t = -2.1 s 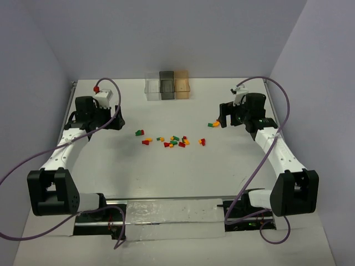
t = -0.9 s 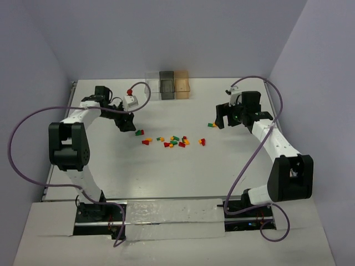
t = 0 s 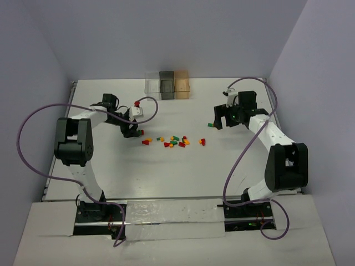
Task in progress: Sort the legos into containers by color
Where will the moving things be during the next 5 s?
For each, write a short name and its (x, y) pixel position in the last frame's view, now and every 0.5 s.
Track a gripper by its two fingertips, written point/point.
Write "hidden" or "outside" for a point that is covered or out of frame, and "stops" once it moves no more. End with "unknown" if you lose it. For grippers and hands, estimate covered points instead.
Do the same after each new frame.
green lego brick: (138, 133) hidden hidden (157, 121) (164, 126) (164, 128) (164, 130) hidden (162, 131) (161, 133) (160, 134)
small red lego brick: (142, 132) (142, 132) (146, 131) (160, 120) (167, 125) (168, 127) (168, 129) (169, 133) (165, 129) stops
robot's left gripper: (138, 125)/(140, 136) (140, 131)/(141, 137) (140, 132)/(141, 134) (157, 120)/(158, 122) (164, 126)/(165, 128) (165, 130)/(166, 132) (165, 129)/(166, 131) (167, 132)/(168, 134) (162, 132)/(163, 135) stops
robot's right gripper: (214, 125)/(229, 121) (214, 124)/(229, 119) (210, 120)/(225, 116) (193, 113)/(197, 115) (176, 118)/(174, 123) (169, 126)/(167, 130) (168, 127)/(167, 130) (165, 131)/(164, 134) (165, 130)/(164, 134) (164, 132)/(163, 136) (164, 134)/(163, 136)

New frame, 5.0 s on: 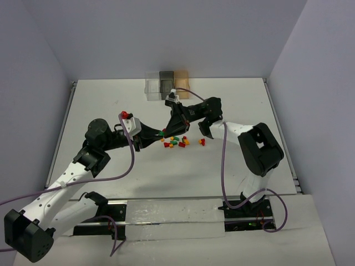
green lego brick: (160, 134) (156, 127) (151, 99) (144, 79) hidden hidden hidden (153, 90) stops
small red lego brick: (164, 131) (174, 117) (180, 96) (183, 72) hidden hidden hidden (181, 89) stops
robot's left gripper: (162, 132)/(163, 136) (157, 131)/(158, 135) (146, 92)/(148, 93) (141, 78)/(143, 78) (145, 80)/(147, 80) (148, 82)/(150, 82) (147, 82)/(154, 82) (147, 77)/(156, 77) (141, 94)/(151, 99) (141, 139)/(144, 145) (147, 131)/(149, 135)
robot's right gripper: (164, 134)/(164, 136) (173, 120)/(173, 122) (181, 94)/(180, 96) (185, 71)/(187, 71) (186, 81)/(188, 80) (183, 83)/(186, 82) (179, 81)/(183, 80) (174, 79)/(186, 76) (179, 80)/(195, 72) (181, 117)/(193, 109) (182, 121)/(194, 115)

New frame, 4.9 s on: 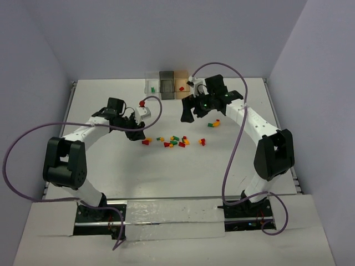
red stepped lego brick: (145, 142) (145, 142) (145, 142) (145, 142) (152, 113) (159, 101) (164, 102) (167, 103) (187, 86) (183, 85) (182, 83)
robot's left gripper: (144, 134)/(146, 138) (150, 132)/(152, 136) (150, 138)/(151, 142) (150, 139)/(151, 140) (153, 112)/(155, 113) (155, 92)/(157, 92) (163, 96)/(164, 96) (163, 97)/(165, 97) (140, 92)/(141, 92) (163, 76)/(165, 76) (167, 76)/(169, 76)
robot's right gripper: (181, 120)/(193, 113) (194, 114)/(206, 110) (202, 110)/(215, 108) (202, 110)/(214, 108) (198, 104)/(209, 104) (168, 104)/(177, 104) (162, 103)/(169, 104) (165, 104)/(167, 104) (186, 84)/(188, 84) (182, 85)/(184, 85) (181, 79)/(184, 79)

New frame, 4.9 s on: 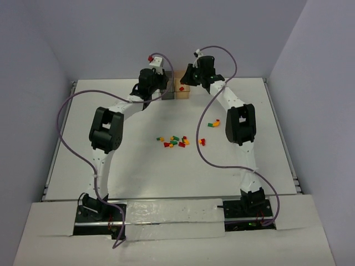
red stepped lego brick: (182, 83) (182, 86) (181, 95) stops
flat green lego brick: (211, 125) (211, 125) (211, 125) (211, 125) (211, 125) (211, 125) hidden hidden hidden (180, 111) (176, 113)
curved orange lego brick: (216, 124) (216, 124) (216, 124) (216, 124) (216, 124) (216, 124) hidden hidden hidden (184, 113) (180, 115)
robot's left gripper: (167, 78)/(168, 78) (165, 75)/(168, 75) (162, 74)/(170, 75) (150, 79)/(157, 84) (156, 106)/(160, 111) (157, 112)/(161, 117) (157, 111)/(161, 116) (157, 114)/(161, 118) (158, 114)/(161, 117) (157, 117)/(159, 118) (159, 108)/(158, 109)
robot's right gripper: (181, 81)/(184, 81) (179, 79)/(186, 81) (176, 76)/(186, 78) (202, 80)/(211, 75) (218, 125)/(219, 117) (219, 128)/(218, 120) (216, 129)/(214, 121) (215, 129)/(214, 124) (213, 127)/(213, 124) (191, 114)/(190, 110) (177, 118)/(177, 115)

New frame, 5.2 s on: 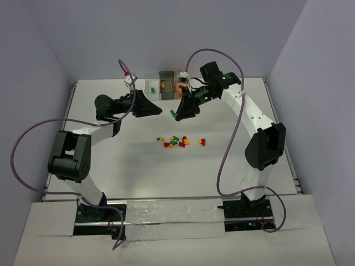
flat green lego brick: (173, 114) (171, 115) (170, 115) (170, 116) (167, 116) (156, 114) hidden hidden hidden (153, 95) hidden
curved orange lego brick: (177, 116) (175, 117) (174, 117) hidden hidden hidden (184, 110) (185, 105) (184, 102) (182, 98) (181, 99)
flat red lego brick: hidden (176, 122) (176, 122) (174, 122) (174, 121) (180, 118) (184, 111) (184, 106) (183, 103) (181, 99) (179, 100)
robot's left gripper: (162, 110)/(160, 111) (169, 114)/(168, 116) (169, 113)/(168, 113) (169, 112)/(168, 113) (170, 113)/(170, 113) (154, 106)/(154, 106) (145, 73)/(146, 73) (148, 77)/(149, 77) (145, 79)/(152, 79) (151, 78)/(157, 79) (164, 97)/(165, 102)
robot's right gripper: (175, 119)/(175, 117) (173, 120)/(173, 118) (172, 121)/(171, 119) (171, 122)/(170, 120) (170, 121)/(170, 119) (179, 114)/(179, 112) (181, 105)/(182, 104) (182, 103)/(183, 101) (181, 98)/(183, 97) (179, 92)/(181, 92) (180, 92)/(180, 94)

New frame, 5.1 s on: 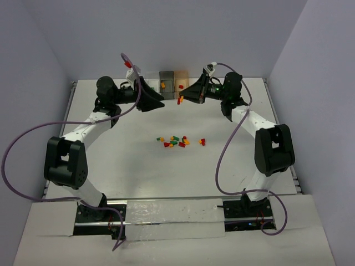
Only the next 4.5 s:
curved orange lego brick: (181, 99) (179, 103) (176, 105) (176, 106) (177, 106) (181, 102) (194, 94) (203, 90) (206, 96) (208, 92)
flat red lego brick: (179, 101) (177, 104) (173, 107) (172, 108) (172, 108) (168, 107) (165, 97) (178, 73) hidden (183, 81)
robot's left gripper: (164, 98)/(165, 104) (165, 100)/(164, 107) (174, 106)/(173, 112) (175, 110)/(175, 114) (175, 111)/(175, 113) (171, 109)/(171, 111) (167, 89)/(168, 91) (177, 77)/(179, 77) (177, 82)/(179, 82) (176, 76)/(184, 79)
robot's right gripper: (180, 93)/(180, 95) (177, 97)/(177, 99) (173, 99)/(173, 101) (173, 100)/(172, 102) (173, 100)/(172, 102) (177, 97)/(177, 99) (192, 88)/(192, 90) (201, 86)/(202, 87) (204, 92)/(205, 93) (205, 90)/(206, 91)

